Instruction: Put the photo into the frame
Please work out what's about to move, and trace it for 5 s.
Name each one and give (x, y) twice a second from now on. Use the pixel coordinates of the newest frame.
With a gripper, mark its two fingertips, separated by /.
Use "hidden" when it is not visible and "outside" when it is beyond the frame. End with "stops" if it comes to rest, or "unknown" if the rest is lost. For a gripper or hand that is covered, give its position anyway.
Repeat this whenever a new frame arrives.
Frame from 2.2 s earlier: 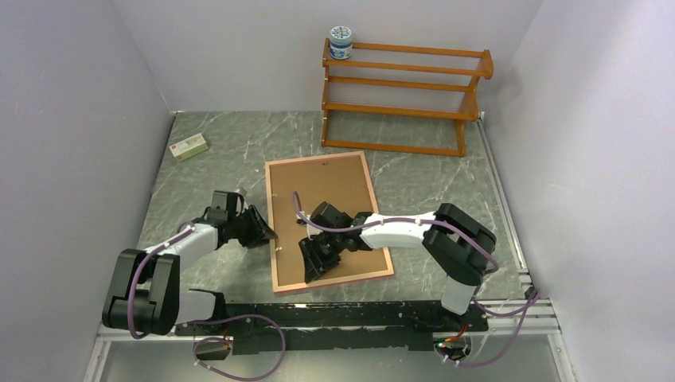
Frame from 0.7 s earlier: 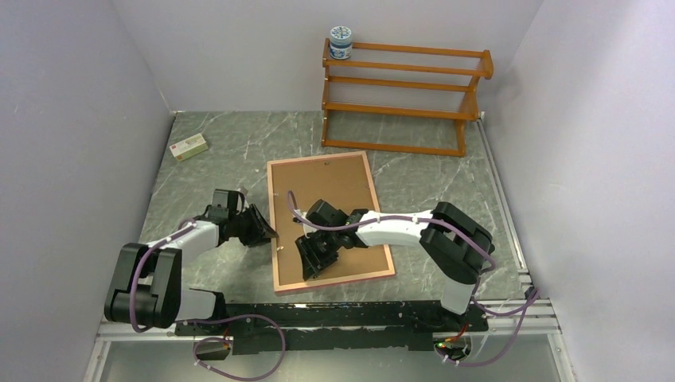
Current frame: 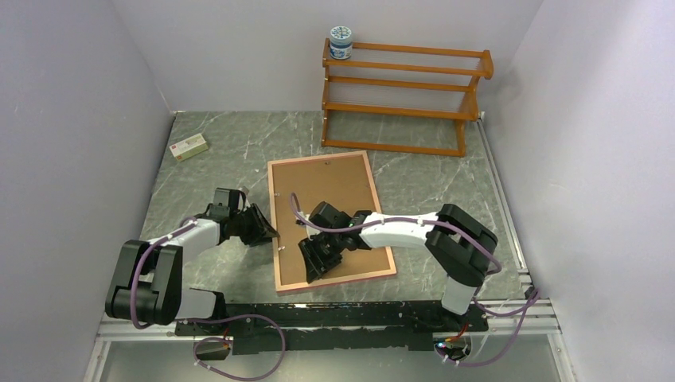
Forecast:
robot's right gripper: (308, 281)/(317, 276) (313, 211)/(330, 210) (320, 169)/(337, 174) (317, 161)/(330, 165) (317, 158)/(329, 162) (318, 155)/(329, 159) (315, 158)/(329, 161) (317, 161)/(331, 166) (313, 156)/(327, 161) stops

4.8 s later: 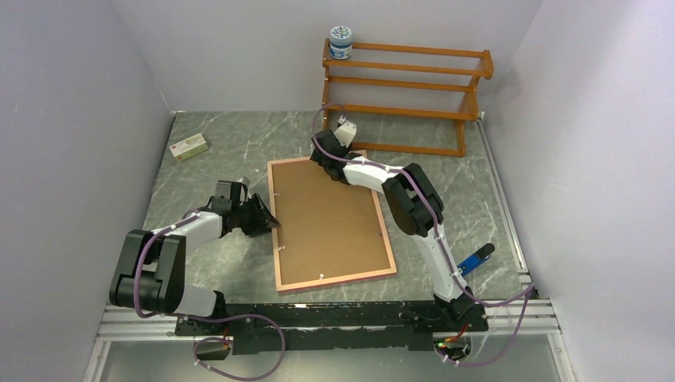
robot's right gripper: (319, 153)/(333, 159) (315, 155)/(330, 160) (319, 157)/(335, 164) (321, 154)/(333, 159) (318, 153)/(330, 158) (320, 149)/(338, 154) (363, 154)/(384, 159) (371, 187)/(390, 187) (370, 185)/(386, 184) (369, 183)/(385, 181) (367, 183)/(380, 180)

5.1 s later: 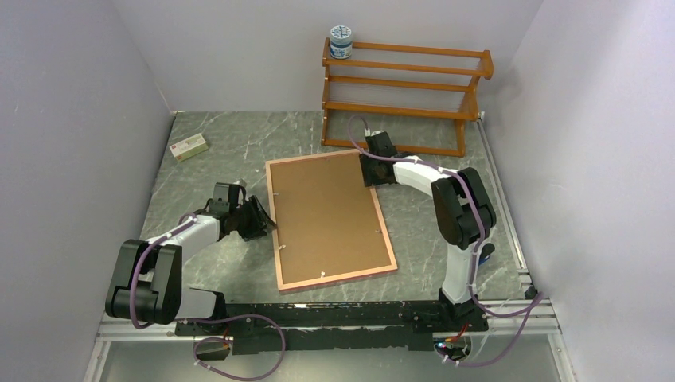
robot's right gripper: (367, 183)/(380, 181) (361, 184)/(373, 182) (366, 182)/(370, 182) (363, 181)/(372, 180) (364, 181)/(370, 180) (364, 181)/(370, 180) (364, 181)/(373, 179) (371, 176)/(389, 176) (374, 220)/(392, 218) (376, 229)/(387, 227) (374, 232)/(389, 228)

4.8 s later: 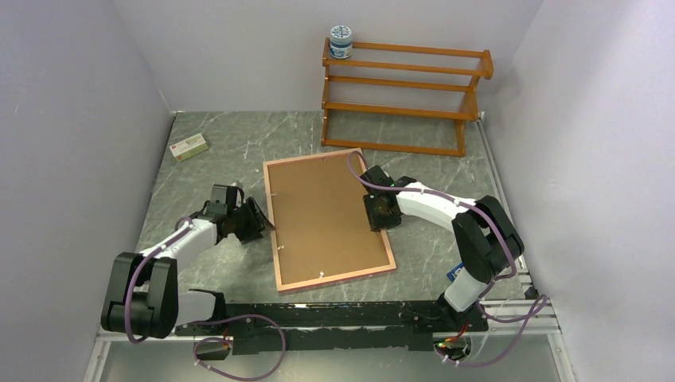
robot's left gripper: (262, 235)/(273, 227) (262, 235)/(273, 228) (263, 237)/(274, 229) (265, 235)/(275, 228) (257, 233)/(268, 225) (228, 237)/(243, 223) (215, 258)/(232, 236) (215, 264)/(229, 242) (227, 264)/(240, 243) (260, 250)/(270, 236) (268, 239)/(277, 229)
robot's right gripper: (376, 230)/(387, 227) (377, 234)/(386, 231) (379, 231)/(389, 229) (382, 230)/(386, 229) (375, 208)/(390, 206) (295, 206)/(311, 202) (266, 228)/(280, 222) (271, 235)/(279, 231) (273, 233)/(277, 232) (276, 213)/(280, 212) (276, 210)/(281, 210)

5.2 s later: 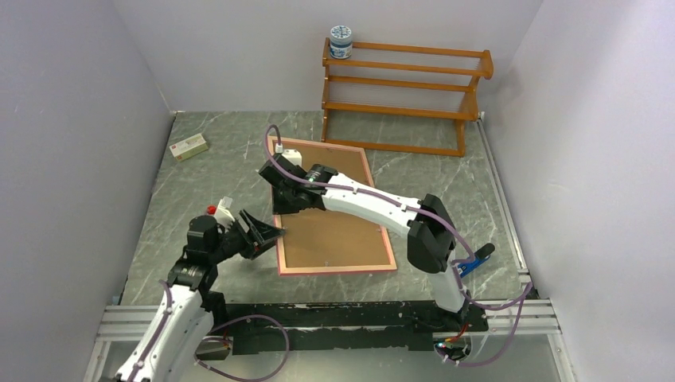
pink picture frame with photo: (327, 207) (327, 205) (320, 203) (296, 199) (276, 193) (269, 186) (281, 181) (291, 169) (295, 169) (302, 170) (317, 175)
robot's left gripper: (276, 241)/(283, 231) (284, 231)/(288, 226) (282, 226)/(284, 224) (257, 212)/(261, 210) (233, 184)/(238, 183) (237, 182)/(242, 182) (250, 173)/(255, 173) (263, 160)/(269, 161) (269, 160)/(274, 161) (271, 156)/(286, 160) (280, 145)/(300, 155)
robot's right gripper: (276, 210)/(280, 209) (277, 205)/(282, 205) (275, 198)/(289, 198) (308, 161)/(330, 165) (326, 164)/(347, 170) (313, 157)/(335, 165) (297, 140)/(318, 151) (285, 128)/(307, 140) (281, 124)/(303, 136) (284, 125)/(304, 134) (312, 131)/(328, 139)

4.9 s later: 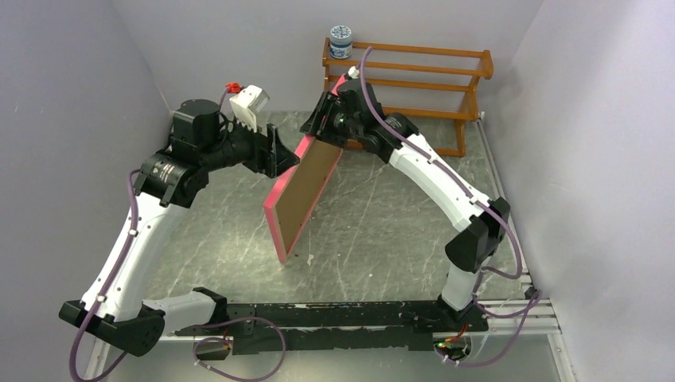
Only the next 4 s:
pink picture frame with photo: (310, 172) (339, 185) (354, 198) (350, 206) (347, 210) (344, 213) (341, 217) (336, 217) (331, 217)
robot's left gripper: (279, 147)/(299, 158) (272, 148)/(295, 152) (270, 198)/(293, 192) (267, 216)/(288, 206) (286, 212)/(303, 203) (290, 218)/(305, 209) (285, 232)/(299, 223) (250, 230)/(274, 218) (223, 188)/(253, 177)
robot's right gripper: (303, 129)/(318, 136) (348, 141)/(365, 150) (378, 168)/(393, 179) (383, 181)/(392, 193) (390, 191)/(402, 208) (400, 195)/(415, 214) (386, 189)/(398, 205) (376, 181)/(392, 194) (422, 158)/(447, 177)

